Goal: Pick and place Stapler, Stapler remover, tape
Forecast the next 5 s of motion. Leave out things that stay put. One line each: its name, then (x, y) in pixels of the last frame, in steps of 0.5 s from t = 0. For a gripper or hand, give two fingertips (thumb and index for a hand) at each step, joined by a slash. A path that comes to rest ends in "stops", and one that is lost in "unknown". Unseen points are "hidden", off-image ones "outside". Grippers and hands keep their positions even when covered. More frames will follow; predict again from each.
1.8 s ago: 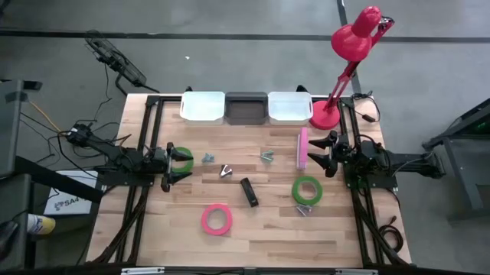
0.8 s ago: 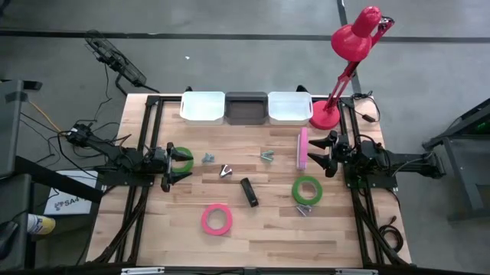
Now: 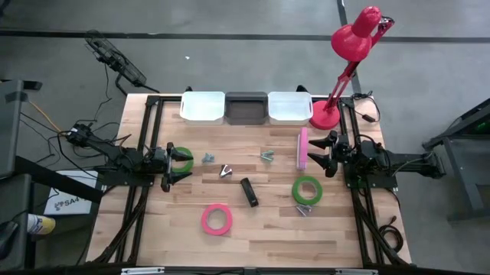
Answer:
robot's right gripper: (307, 153)/(308, 142) (307, 153)/(308, 142) (308, 152)/(309, 141) (309, 149)/(309, 144) (321, 140)/(331, 139) (312, 151)/(325, 151) (299, 153)/(313, 153) (297, 159)/(310, 158) (295, 159)/(308, 158) (299, 158)/(305, 158) (295, 159)/(301, 158)

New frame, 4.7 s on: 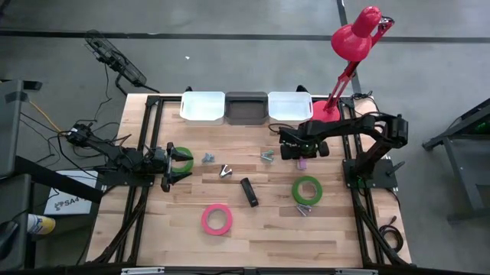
pink stapler: (302, 148) (299, 144) (300, 124) (297, 110) (294, 106) (291, 102) stops
hand on the left: outside outside outside outside (301, 273)/(317, 267) (304, 268)/(312, 250) (304, 257)/(312, 241) (305, 256)/(313, 239) outside outside outside
hand on the right: outside outside outside outside (328, 273)/(335, 264) (324, 264)/(330, 251) (322, 256)/(329, 244) (319, 253)/(328, 236) outside outside outside
robot's right gripper: (299, 158)/(305, 158) (292, 156)/(298, 154) (299, 131)/(303, 126) (303, 117)/(303, 110) (299, 108)/(299, 102) (296, 104)/(295, 98) (296, 106)/(296, 100) (296, 107)/(296, 98) (295, 104)/(296, 94) (288, 104)/(294, 96) (280, 116)/(288, 110)

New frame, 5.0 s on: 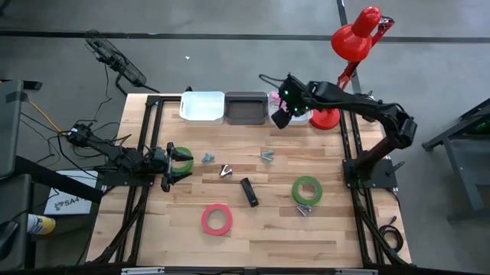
robot's right gripper: (280, 116)/(288, 110) (277, 141)/(285, 131) (271, 166)/(281, 155) (253, 191)/(264, 181) (245, 194)/(255, 184) (245, 199)/(256, 190) (249, 199)/(257, 192) (253, 199)/(257, 195) (257, 199)/(261, 194) (258, 200)/(262, 196) (263, 186)/(267, 181)

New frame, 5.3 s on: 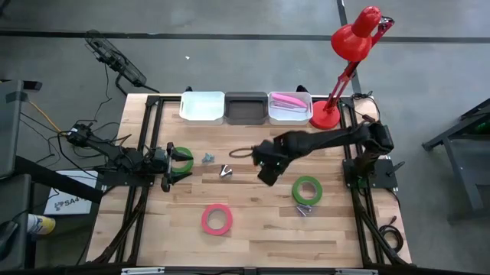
hand on the left: outside outside outside (288, 271)/(300, 261) (282, 263)/(292, 246) (281, 259)/(291, 242) (282, 258)/(292, 241) (283, 258)/(293, 242) (284, 260)/(294, 243) (287, 265)/(296, 248) (290, 270)/(299, 252)
hand on the right: outside outside outside outside (316, 270)/(323, 261) (313, 268)/(320, 259) (314, 267)/(321, 255) (314, 267)/(321, 252) (316, 267)/(324, 251) (319, 268)/(328, 252) (322, 271)/(331, 255)
robot's right gripper: (273, 168)/(277, 163) (292, 137)/(295, 132) (301, 118)/(302, 112) (295, 111)/(296, 106) (292, 115)/(292, 110) (289, 117)/(290, 112) (290, 118)/(290, 112) (290, 118)/(291, 111) (291, 119)/(292, 108) (294, 117)/(296, 105) (295, 114)/(299, 102)

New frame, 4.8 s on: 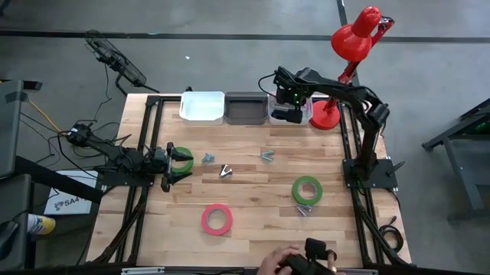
green tape roll: (307, 190) (307, 190) (307, 190) (307, 190) (307, 190) (307, 190) (307, 190) (308, 187) (299, 179) (276, 167) (251, 155)
robot's right gripper: (294, 115)/(297, 102) (294, 123)/(304, 113) (297, 146)/(304, 134) (296, 172)/(305, 161) (292, 188)/(304, 182) (289, 193)/(301, 188) (291, 194)/(301, 190) (296, 193)/(299, 192) (287, 187)/(290, 185) (266, 170)/(269, 168) (239, 167)/(239, 163)

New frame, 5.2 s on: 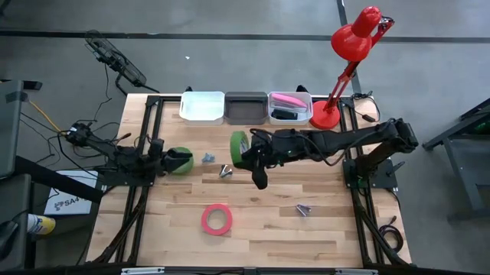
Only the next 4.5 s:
green tape roll: (240, 150) (235, 148) (230, 146) (230, 149) (230, 150) (230, 151) (230, 139) (230, 123) (240, 107) (245, 98)
robot's left gripper: (193, 155)/(190, 160) (192, 152)/(189, 162) (203, 139)/(206, 156) (227, 128)/(231, 144) (231, 131)/(233, 141) (232, 136)/(233, 140) (230, 129)/(231, 133) (222, 112)/(225, 114) (230, 100)/(234, 101) (234, 91)/(237, 92)
robot's right gripper: (236, 165)/(236, 161) (232, 168)/(232, 164) (230, 163)/(230, 159) (231, 166)/(230, 162) (231, 168)/(231, 163) (231, 166)/(230, 162) (239, 164)/(239, 151) (267, 138)/(274, 127) (291, 122)/(302, 114) (301, 119)/(312, 110)

